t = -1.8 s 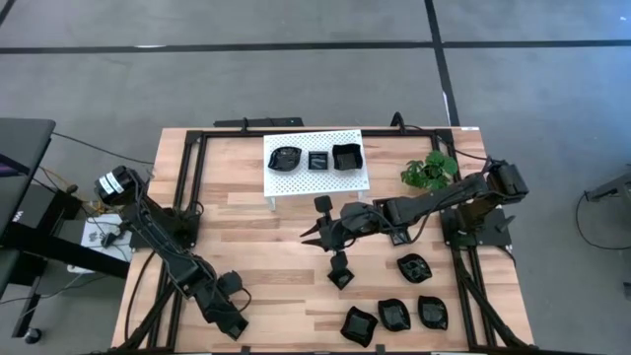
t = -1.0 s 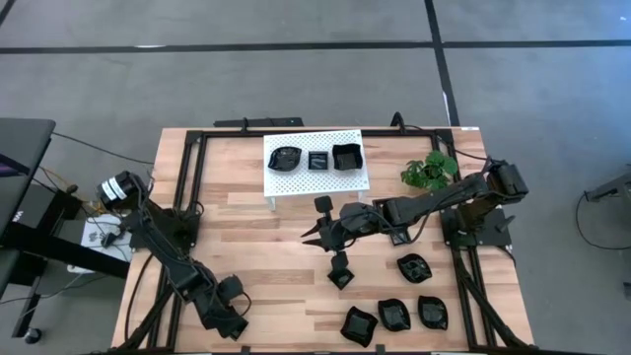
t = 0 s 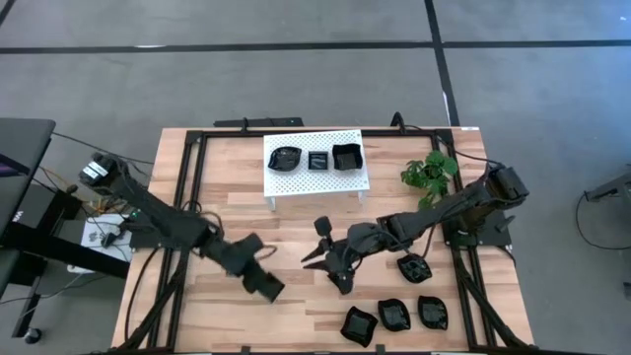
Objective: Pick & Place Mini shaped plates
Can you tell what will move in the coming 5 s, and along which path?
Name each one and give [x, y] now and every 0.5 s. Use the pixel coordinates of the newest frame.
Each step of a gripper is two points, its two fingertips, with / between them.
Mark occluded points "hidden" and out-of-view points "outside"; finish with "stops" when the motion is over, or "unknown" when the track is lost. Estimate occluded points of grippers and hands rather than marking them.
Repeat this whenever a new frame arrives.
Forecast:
small black square plate: [270, 288] [270, 282] [271, 278] [274, 274] [275, 272] [275, 270] [278, 270] [292, 240] [304, 209] [310, 188] [315, 167]
robot's left gripper: [266, 278]/[267, 279] [271, 266]/[271, 266] [269, 269]/[269, 269] [270, 266]/[270, 266] [272, 263]/[272, 263] [273, 262]/[273, 262] [273, 259]/[275, 261] [273, 237]/[273, 241] [274, 225]/[274, 230] stops
robot's right gripper: [303, 266]/[301, 262] [292, 279]/[290, 275] [285, 285]/[282, 281] [289, 293]/[282, 282] [283, 281]/[278, 274] [281, 276]/[280, 276] [281, 276]/[281, 276] [295, 271]/[295, 271] [307, 190]/[307, 190] [312, 166]/[312, 166] [315, 165]/[315, 165]

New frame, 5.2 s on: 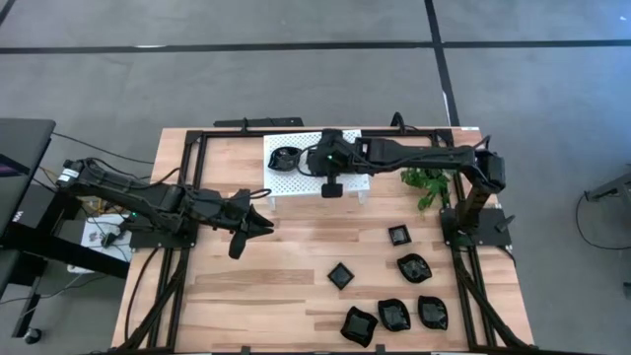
small black square plate: [340, 276] [340, 276] [340, 276] [340, 276] [340, 276] [340, 276] [340, 276] [340, 276] [339, 275] [338, 274] [332, 266]
robot's right gripper: [315, 164]/[315, 164] [315, 167]/[315, 166] [315, 169]/[315, 165] [315, 178]/[315, 173] [330, 229]/[329, 224] [350, 246]/[350, 241] [336, 244]/[336, 238] [328, 275]/[326, 266] [340, 295]/[336, 283] [346, 287]/[343, 277] [348, 279]/[347, 277]

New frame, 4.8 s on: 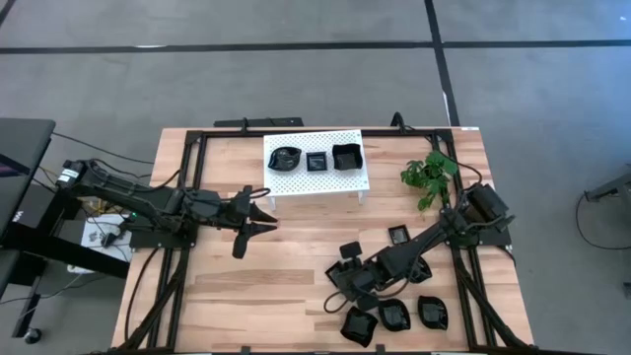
small black square plate: [338, 274] [323, 254] [309, 226] [313, 173] [317, 160] stops
robot's right gripper: [346, 283]/[344, 275] [343, 279]/[342, 278] [318, 232]/[318, 232] [320, 180]/[320, 180] [324, 166]/[324, 165] [323, 166]/[323, 166] [323, 165]/[322, 162] [331, 199]/[330, 194] [368, 243]/[368, 238] [394, 235]/[396, 231] [384, 241]/[385, 237]

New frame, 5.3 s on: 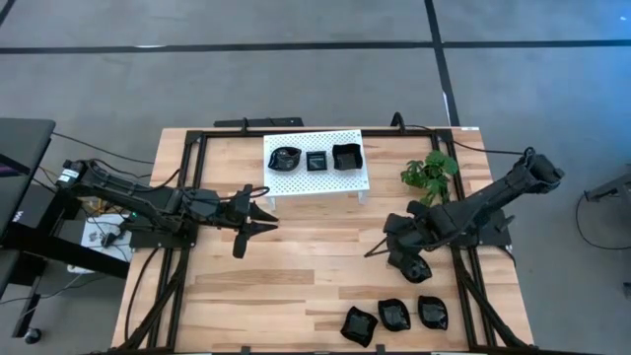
small black square plate: hidden hidden hidden hidden hidden [386, 230] [364, 225] [343, 216] [330, 191] [317, 166] [315, 160]
robot's right gripper: [394, 241]/[397, 234] [396, 247]/[399, 238] [396, 245]/[399, 237] [398, 247]/[400, 239] [397, 247]/[399, 239] [398, 247]/[399, 240] [389, 246]/[389, 245] [334, 222]/[334, 221] [314, 176]/[314, 176] [316, 164]/[316, 164] [317, 163]/[317, 163]

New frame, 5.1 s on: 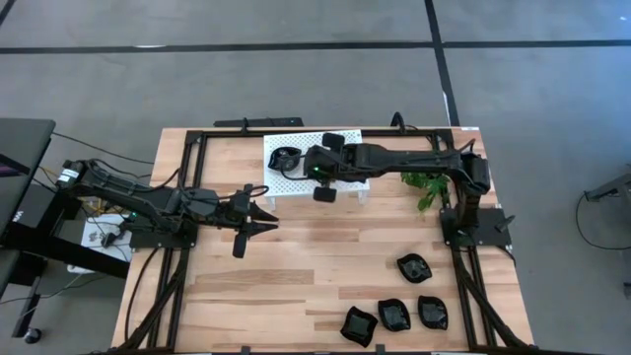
black leaf-shaped plate: [414, 267] [414, 267] [414, 267] [414, 267] [414, 267] hidden hidden [411, 266] [385, 263] [337, 240] [309, 252]
robot's left gripper: [279, 220]/[278, 226] [279, 220]/[278, 226] [279, 220]/[278, 226] [279, 220]/[278, 226] [279, 220]/[278, 226] [279, 220]/[278, 226] [279, 220]/[278, 225] [279, 219]/[278, 225] [279, 224]/[279, 230] [291, 246]/[288, 253] [300, 240]/[296, 253]
robot's right gripper: [317, 166]/[318, 165] [317, 169]/[318, 165] [318, 163]/[318, 161] [318, 187]/[318, 183] [353, 233]/[354, 226] [391, 260]/[394, 254] [401, 285]/[406, 278] [407, 283]/[411, 276] [385, 279]/[385, 279] [337, 249]/[337, 249] [315, 261]/[315, 261]

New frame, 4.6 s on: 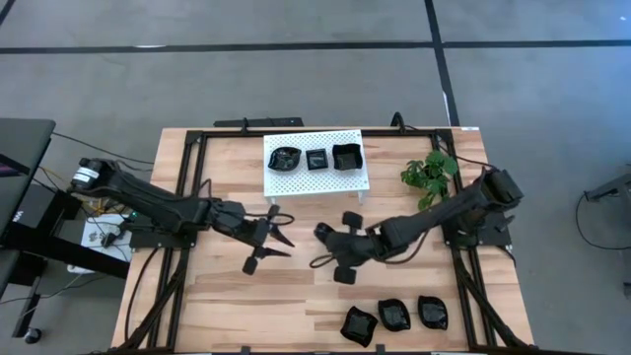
black leaf-shaped plate: [327, 235] [305, 256] [301, 259] [298, 259] [297, 248] [291, 214] [286, 179] [286, 168] [287, 162] stops
robot's left gripper: [294, 247]/[291, 255] [299, 241]/[295, 253] [293, 258]/[288, 266] [291, 261]/[289, 265] [288, 268]/[288, 268] [293, 240]/[293, 240] [287, 192]/[287, 192] [283, 175]/[283, 176] [286, 176]/[286, 177] [286, 168]/[285, 173] [289, 173]/[289, 183]
robot's right gripper: [330, 248]/[330, 248] [314, 267]/[314, 267] [312, 270]/[312, 270] [308, 269]/[307, 268] [303, 262]/[301, 254] [344, 257]/[343, 248] stops

